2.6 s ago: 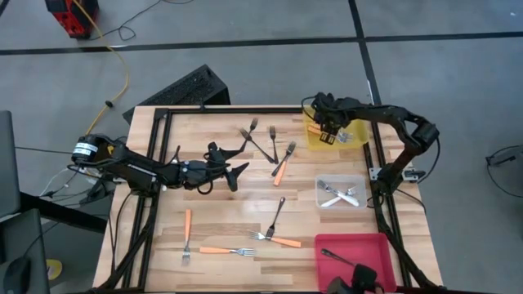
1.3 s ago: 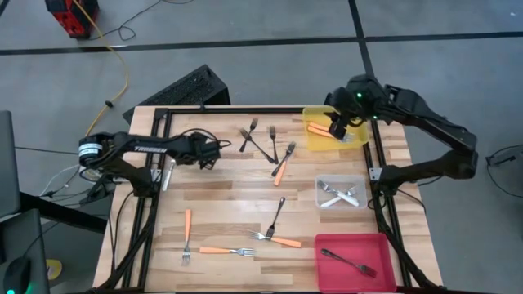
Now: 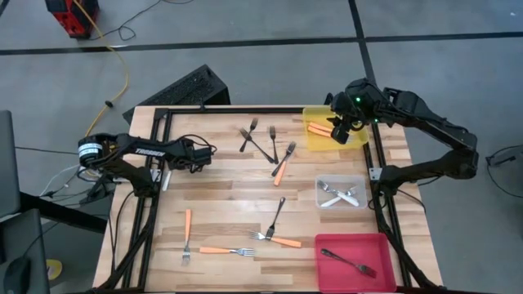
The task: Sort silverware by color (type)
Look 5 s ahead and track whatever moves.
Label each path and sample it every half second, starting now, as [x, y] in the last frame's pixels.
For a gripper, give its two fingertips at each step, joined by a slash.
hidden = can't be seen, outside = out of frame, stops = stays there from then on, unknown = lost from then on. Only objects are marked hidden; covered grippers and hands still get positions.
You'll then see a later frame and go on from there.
white-handled fork: [169, 175] [169, 175] [169, 175] [169, 175] [169, 175] [171, 173] [173, 171] [173, 171] [174, 172] hidden [195, 172]
robot's left gripper: [177, 156]/[181, 157] [189, 150]/[192, 152] [180, 150]/[192, 155] [170, 155]/[183, 158] [173, 159]/[180, 160] [185, 159]/[185, 159] [194, 154]/[196, 155] [187, 147]/[199, 151] [182, 151]/[194, 153] [187, 156]/[191, 156] [205, 157]/[205, 157]

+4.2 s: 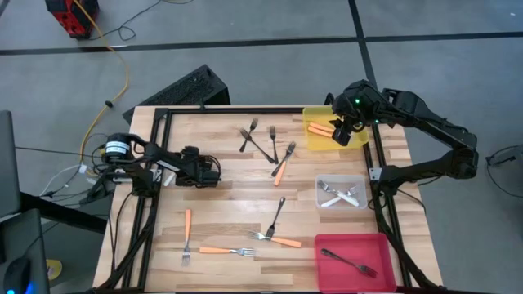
white-handled fork: [175, 173] hidden [195, 172] hidden hidden hidden hidden [245, 189] [248, 193] [253, 198] [253, 198]
robot's left gripper: [182, 153]/[194, 155] [192, 157]/[192, 157] [214, 155]/[214, 155] [231, 153]/[231, 153] [243, 152]/[243, 152] [251, 151]/[251, 151] [249, 154]/[249, 154] [247, 159]/[247, 159] [248, 165]/[248, 165] [246, 173]/[248, 184] [255, 182]/[257, 197]
robot's right gripper: [329, 123]/[333, 114] [330, 124]/[334, 116] [330, 124]/[334, 116] [330, 124]/[334, 116] [327, 126]/[331, 118] [324, 128]/[327, 120] [305, 145]/[306, 136] [285, 163]/[284, 153] [271, 182]/[269, 167] [282, 187]/[278, 171] [282, 188]/[279, 172]

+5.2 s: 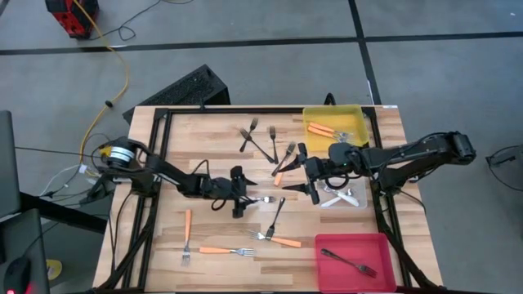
white-handled fork: [253, 198] [253, 198] [254, 198] [255, 195] [249, 191] [245, 197] [236, 201] [236, 203] [238, 203] [244, 200] hidden
robot's left gripper: [257, 185]/[258, 200] [256, 193]/[256, 206] [255, 195]/[255, 197] [260, 195]/[260, 196] [252, 189]/[252, 190] [249, 200]/[248, 202] [241, 199]/[240, 201] [240, 202]/[239, 204] [240, 203]/[239, 204] [243, 199]/[242, 201] [250, 190]/[246, 200]
robot's right gripper: [282, 188]/[279, 172] [283, 189]/[279, 173] [282, 188]/[279, 173] [281, 185]/[279, 169] [281, 185]/[279, 169] [277, 191]/[274, 175] [270, 200]/[266, 183] [249, 213]/[242, 196] [244, 216]/[240, 207] [244, 208]/[243, 208] [267, 189]/[267, 188]

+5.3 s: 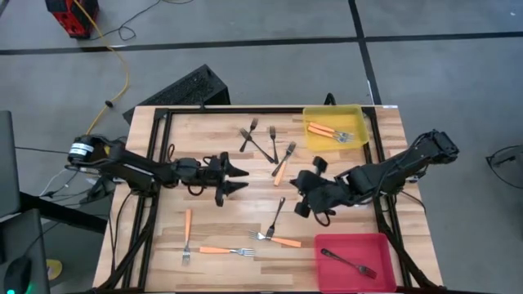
robot's left gripper: [249, 175]/[249, 184] [243, 169]/[245, 177] [243, 170]/[245, 177] [243, 168]/[245, 176] [243, 168]/[245, 176] [239, 199]/[236, 209] [208, 206]/[213, 213] [187, 210]/[195, 216] [186, 221]/[195, 227] [185, 226]/[191, 230] [192, 224]/[193, 225]
robot's right gripper: [290, 180]/[290, 180] [314, 184]/[314, 184] [328, 185]/[328, 185] [327, 189]/[327, 188] [325, 192]/[327, 190] [315, 199]/[320, 189] [313, 197]/[318, 187] stops

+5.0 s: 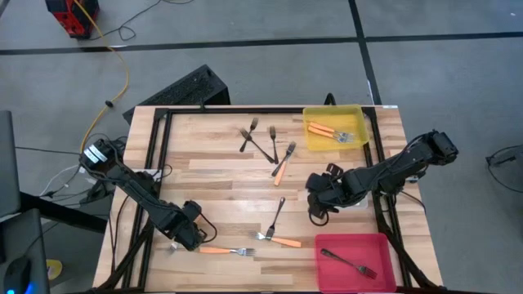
orange-handled fork: [185, 229] [208, 204] [225, 192] [240, 184] [255, 184] [260, 180] [262, 176] [262, 175] [264, 173] [266, 169] [287, 145]
robot's left gripper: [192, 224]/[193, 225] [213, 198]/[214, 199] [228, 186]/[228, 188] [243, 180]/[243, 182] [258, 182]/[258, 184] [266, 178]/[265, 180] [266, 173]/[265, 175] [266, 173]/[265, 175] [266, 173]/[266, 175] [267, 165]/[267, 170] [261, 152]/[264, 167]
robot's right gripper: [312, 194]/[317, 184] [289, 189]/[293, 178] [266, 189]/[267, 176] [266, 190]/[266, 177] [267, 197]/[265, 183] [265, 188]/[265, 175] [264, 182]/[264, 169] [263, 178]/[263, 166] [253, 177]/[254, 170] [255, 172]/[255, 170] [280, 146]/[281, 145]

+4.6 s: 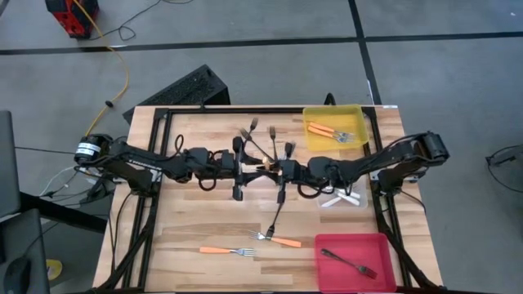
orange-handled fork: [266, 168] [292, 140] [318, 121] [328, 121] [328, 128] stops
robot's left gripper: [267, 164]/[267, 172] [259, 152]/[262, 166] [258, 155]/[261, 169] [258, 157]/[261, 170] [258, 157]/[260, 171] [257, 159]/[260, 173] [252, 156]/[256, 169] [243, 136]/[251, 145] [240, 130]/[249, 137] [247, 133]/[255, 139] [247, 132]/[256, 138]
robot's right gripper: [257, 169]/[257, 168] [289, 140]/[290, 139] [327, 121]/[328, 120] [333, 125]/[334, 124] [333, 134]/[334, 131] [332, 134]/[334, 128] [331, 124]/[335, 116] [334, 125]/[339, 117] [332, 130]/[337, 122] stops

